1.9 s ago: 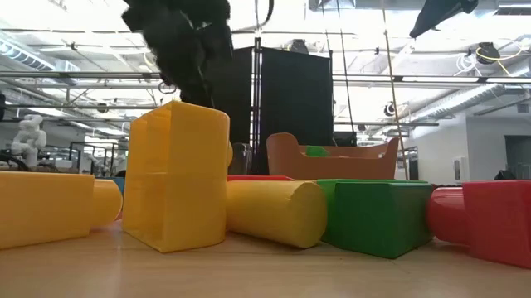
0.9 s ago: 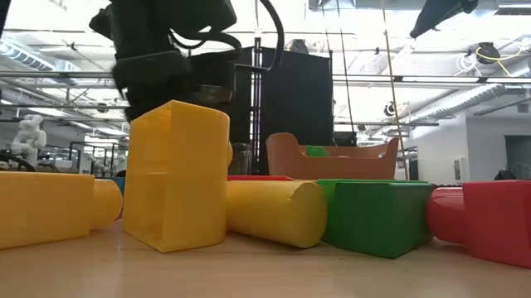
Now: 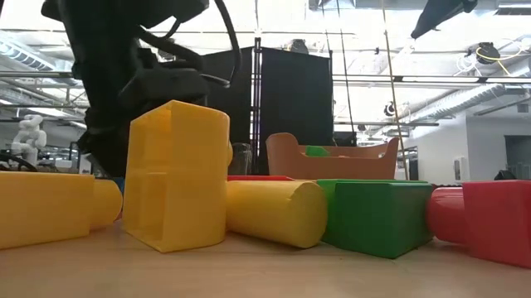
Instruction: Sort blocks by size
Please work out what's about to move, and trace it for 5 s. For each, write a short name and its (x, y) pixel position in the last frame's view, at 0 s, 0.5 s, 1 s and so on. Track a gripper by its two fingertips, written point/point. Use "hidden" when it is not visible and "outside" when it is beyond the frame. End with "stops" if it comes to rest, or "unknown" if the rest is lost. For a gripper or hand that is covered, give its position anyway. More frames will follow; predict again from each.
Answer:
robot's left gripper: (154, 201)/(185, 196) (157, 202)/(192, 196) (170, 202)/(183, 200) (203, 168)/(216, 166) (200, 114)/(209, 113) (187, 129)/(201, 129) (202, 107)/(198, 85) (172, 115)/(162, 87) (141, 155)/(145, 138) (130, 178)/(135, 164) (113, 207)/(119, 201)
robot's right gripper: (413, 37)/(413, 37) (415, 39)/(415, 39) (415, 38)/(415, 39) (415, 38)/(415, 39) (414, 38)/(414, 38) (414, 38)/(414, 38) (414, 38)/(414, 38) (414, 38)/(414, 38) (414, 38)/(415, 39) (415, 39)/(415, 39) (420, 60)/(420, 60)

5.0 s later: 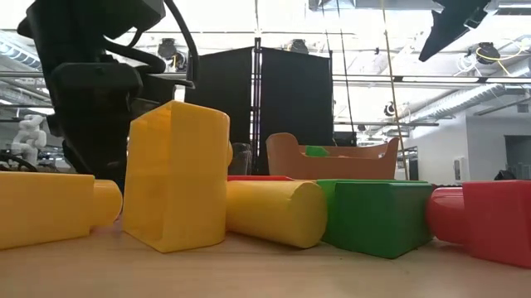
small red block: (93, 202) (93, 202) (93, 202) (93, 202) (93, 202) (93, 202) hidden hidden hidden (40, 182) hidden
robot's left gripper: (113, 207)/(119, 201) (132, 194)/(135, 191) (214, 134)/(219, 131) (207, 114)/(211, 115) (218, 120)/(229, 113) (188, 90)/(171, 61) (146, 151)/(118, 139) (121, 185)/(97, 182) (104, 203)/(77, 204) (95, 209)/(75, 208) (94, 213)/(84, 213)
robot's right gripper: (420, 60)/(420, 60) (420, 59)/(420, 59) (417, 58)/(417, 58) (413, 56)/(413, 56) stops

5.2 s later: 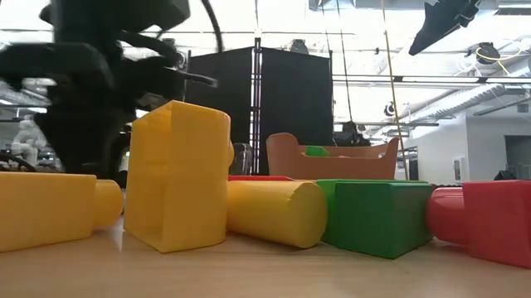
robot's left gripper: (120, 202)/(113, 200) (217, 142)/(223, 140) (198, 106)/(205, 106) (196, 123)/(206, 125) (184, 81)/(186, 61) (88, 97)/(102, 75) outside/(18, 119) outside outside (104, 176)/(112, 176) (197, 111)/(205, 109)

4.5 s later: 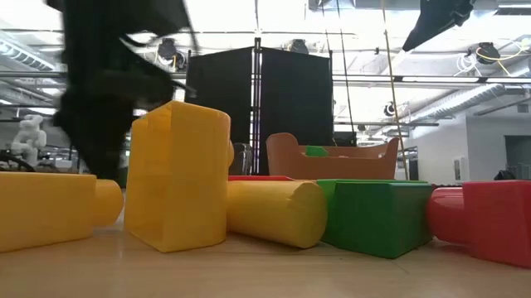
robot's left gripper: (104, 176)/(112, 176) (197, 111)/(205, 109) (194, 117)/(208, 117) (165, 118)/(178, 98) (75, 80)/(36, 38) outside outside outside outside (138, 146)/(145, 143) (216, 105)/(225, 102)

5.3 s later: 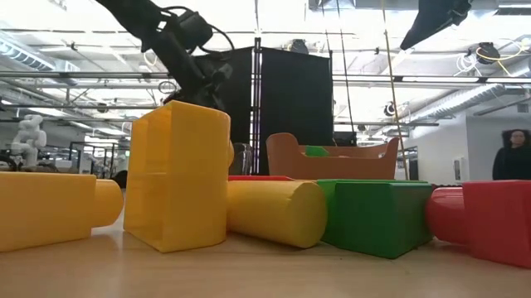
robot's left gripper: (213, 112)/(224, 108) (215, 114)/(227, 100) (149, 98)/(147, 71) (49, 104)/(24, 68) outside outside (111, 184)/(108, 183) (228, 131)/(235, 131) (216, 128)/(223, 129) (222, 133)/(237, 128) (246, 101)/(235, 71)

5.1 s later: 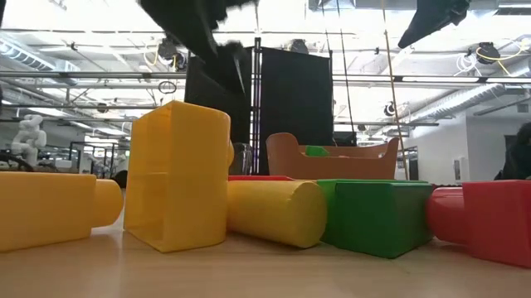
large yellow two-stud block: (178, 175) (178, 175) (177, 170) (175, 165) (176, 168) (178, 175) (188, 179) (253, 175) (311, 177) stops
yellow single-stud block: (54, 209) (54, 209) (40, 207) (27, 205) (21, 204) stops
large red block: (253, 197) (253, 197) (253, 197) (253, 197) (259, 197) (268, 198) (275, 199) stops
robot's left gripper: (243, 88)/(218, 53) (243, 105)/(189, 77) (255, 75)/(186, 38) (249, 109)/(168, 79) (265, 154)/(194, 150) (237, 172)/(213, 178) (237, 173)/(227, 174) (280, 133)/(278, 133) (306, 96)/(309, 92) (316, 134)/(327, 124) (310, 169)/(325, 165)
robot's right gripper: (400, 47)/(400, 47) (401, 57)/(401, 57) stops

